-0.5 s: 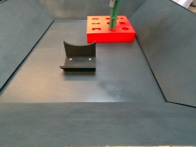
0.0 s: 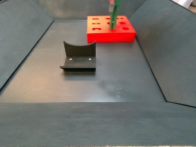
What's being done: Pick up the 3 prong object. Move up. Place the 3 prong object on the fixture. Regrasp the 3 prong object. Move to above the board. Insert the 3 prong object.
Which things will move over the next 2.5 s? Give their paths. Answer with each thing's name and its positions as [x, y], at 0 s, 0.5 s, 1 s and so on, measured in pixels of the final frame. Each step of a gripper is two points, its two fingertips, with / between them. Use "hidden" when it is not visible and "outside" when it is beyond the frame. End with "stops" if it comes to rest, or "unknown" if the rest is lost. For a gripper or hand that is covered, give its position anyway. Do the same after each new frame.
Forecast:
green 3 prong object: [114, 14] [114, 16] [115, 17] [116, 19] stops
gripper: [111, 11]/[115, 8] [110, 13]/[114, 10] [111, 19]/[114, 16] [112, 20]/[115, 18] stops

